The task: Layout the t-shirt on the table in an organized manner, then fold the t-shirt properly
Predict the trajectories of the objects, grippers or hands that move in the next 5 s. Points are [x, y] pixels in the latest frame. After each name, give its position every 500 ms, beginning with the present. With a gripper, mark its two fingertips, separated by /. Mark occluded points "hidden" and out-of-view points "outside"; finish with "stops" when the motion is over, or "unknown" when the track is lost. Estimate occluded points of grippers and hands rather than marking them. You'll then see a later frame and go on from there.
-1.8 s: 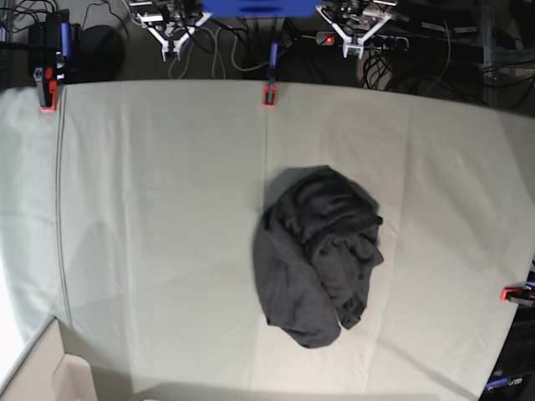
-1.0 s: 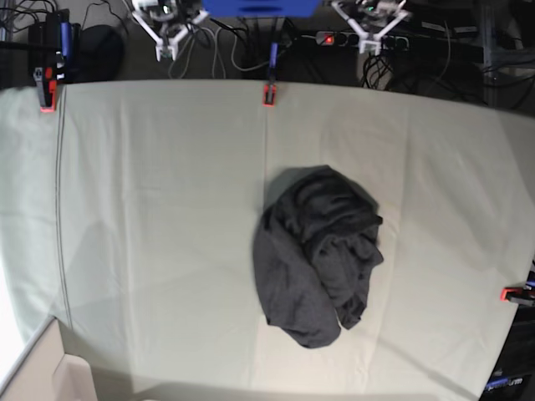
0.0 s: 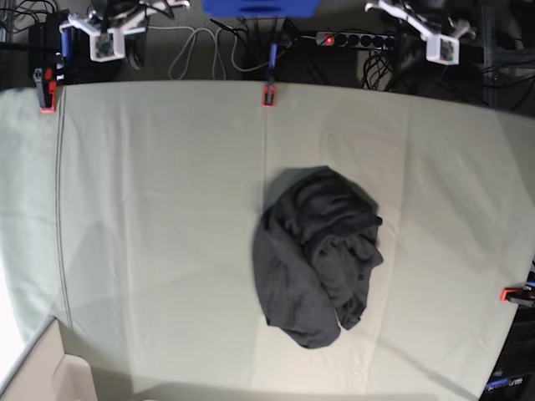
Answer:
dark grey t-shirt: [317, 254] [317, 254] [317, 254] [317, 254] [317, 254] [317, 254] [317, 254] [317, 254] [347, 242] [396, 223] [396, 216]
robot's left gripper: [400, 62]/[400, 62] [408, 168]/[389, 167] [405, 217]/[388, 220] [407, 220]/[373, 228] [383, 222]/[383, 222] [412, 234]/[412, 234] [395, 206]/[372, 218] [382, 218]/[376, 222] [414, 242]/[413, 242] outside [531, 171]/[531, 172]
robot's right gripper: [137, 62]/[136, 62] [159, 130]/[154, 131] [171, 139]/[138, 143] [171, 138]/[138, 143] [171, 138]/[137, 142] [170, 138]/[137, 142] [169, 136]/[135, 141] [169, 132]/[135, 137] [169, 133]/[135, 138] [170, 146]/[136, 151] [249, 179]/[212, 194]

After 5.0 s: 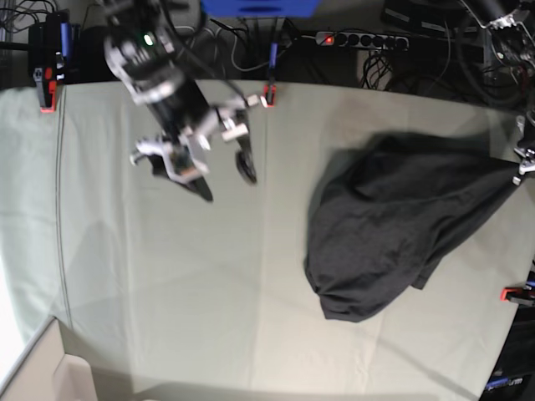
dark grey t-shirt: [396, 216] [395, 214] [395, 213] [395, 213] [397, 216] [394, 204] [390, 191] stops
robot's left gripper: [531, 171]/[531, 172] [525, 153]/[524, 154] [516, 144]/[516, 144] [517, 144]/[516, 144] [517, 145]/[517, 146] outside [530, 177]/[530, 178] [529, 150]/[513, 174] [521, 144]/[504, 167] [519, 136]/[502, 160] [519, 135]/[503, 159]
robot's right gripper: [249, 179]/[212, 194] [315, 221]/[282, 239] [337, 190]/[309, 210] [353, 175]/[328, 199] [351, 195]/[350, 196] [365, 103]/[364, 104] [356, 76]/[344, 97] [298, 186]/[272, 209] [300, 214]/[276, 232] [279, 233]/[254, 244] [301, 228]/[288, 234]

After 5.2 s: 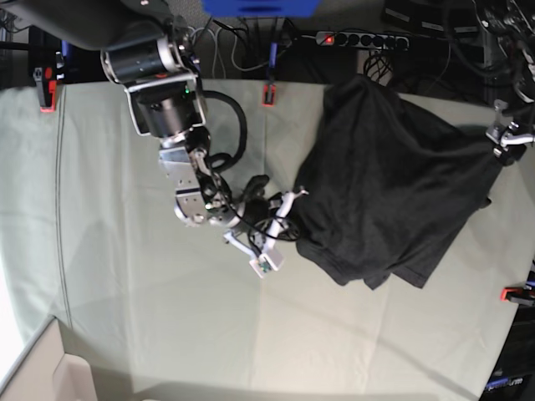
dark grey t-shirt: [393, 188] [348, 196] [301, 199] [273, 199] [276, 199] [281, 207] [254, 243] [229, 258] [234, 248] [237, 245] [237, 244]
robot's left gripper: [520, 136]/[503, 159] [527, 171]/[509, 195] [467, 208]/[443, 227] [397, 222]/[369, 236] [365, 228]/[339, 239] [352, 305]/[351, 306] outside outside [257, 399]/[227, 395] [354, 326]/[327, 332] [476, 218]/[456, 232]
robot's right gripper: [299, 229]/[298, 230] [206, 265]/[204, 265] [79, 233]/[77, 232] [82, 194]/[80, 194] [83, 190]/[81, 189] [84, 186]/[82, 186] [81, 186]/[79, 186] [54, 193]/[52, 193] [64, 174]/[50, 171] [126, 172]/[98, 174] [272, 165]/[246, 184]

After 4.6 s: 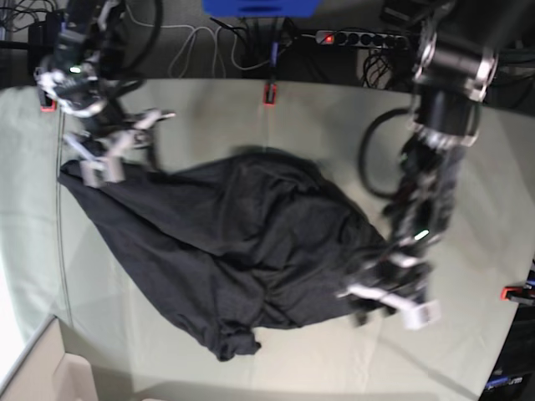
dark grey t-shirt: [237, 245] [237, 243] [237, 242] [237, 241] [233, 227] [230, 216] [226, 216] [218, 217] [215, 218] stops
robot's left gripper: [383, 315]/[357, 323] [491, 202]/[472, 216] [497, 157]/[478, 171] [490, 155]/[472, 169] [454, 179]/[433, 190] [390, 203]/[369, 214] [358, 222]/[356, 223] [354, 324]/[352, 325] [292, 359]/[290, 360] [346, 285]/[311, 296] [358, 229]/[325, 235]
robot's right gripper: [157, 168]/[128, 174] [282, 165]/[257, 184] [289, 160]/[267, 178] [280, 158]/[279, 159] [268, 101]/[267, 103] [262, 82]/[261, 83] [262, 82]/[260, 83] [257, 80]/[256, 81] [237, 88]/[235, 89] [233, 100]/[232, 101] [234, 110]/[233, 111]

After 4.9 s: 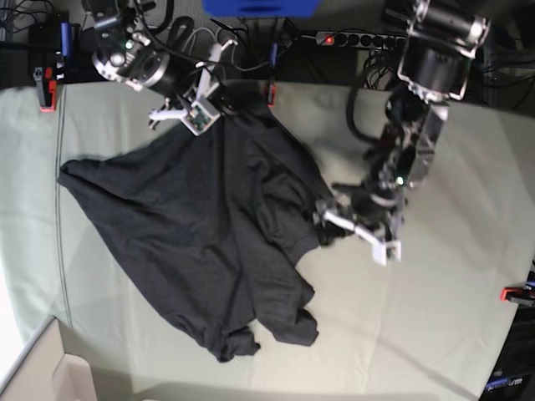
dark grey t-shirt: [207, 220] [233, 221] [259, 222] [272, 219] [277, 214] [281, 211] [281, 211] [281, 211] [282, 211] [310, 216] [327, 228]
robot's left gripper: [359, 237]/[325, 243] [338, 224]/[337, 224] [469, 225]/[468, 226] outside [516, 130]/[513, 138] [515, 137]/[509, 150] [515, 141]/[510, 154] [516, 147]/[510, 160] [516, 151]/[510, 165] [521, 168]/[521, 168] [532, 162]/[532, 162]
robot's right gripper: [234, 109]/[232, 110] [233, 109]/[232, 110] [245, 109]/[244, 110] [286, 84]/[285, 86] [251, 99]/[242, 109] [130, 152]/[105, 157] [134, 150]/[110, 153] [107, 156]/[83, 156] [133, 154]/[117, 155] [124, 243]/[122, 243] [174, 319]/[172, 320]

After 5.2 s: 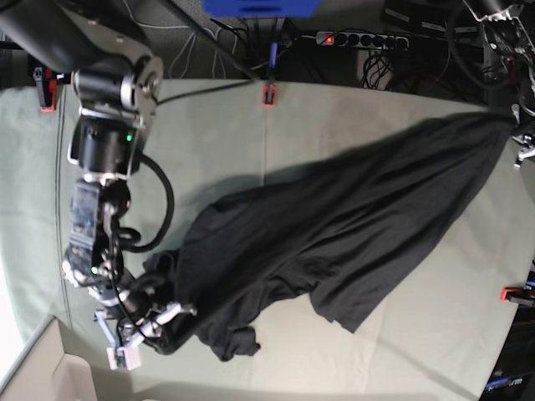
dark grey t-shirt: [331, 233] [326, 234] [325, 234] [326, 233] [314, 220] [301, 207] [304, 210] stops
robot's left gripper: [532, 158]/[531, 158] [530, 157]/[530, 157] [533, 147]/[525, 168] [533, 140]/[523, 160] [533, 144]/[523, 164] stops
robot's right gripper: [168, 344]/[166, 344] [175, 320]/[144, 320] [195, 229]/[166, 232] [215, 225]/[214, 225] [174, 194]/[173, 194] [157, 128]/[156, 128] [238, 167]/[237, 168] [199, 183]/[172, 194] [202, 150]/[179, 159] [175, 160]/[153, 168] [180, 167]/[158, 174]

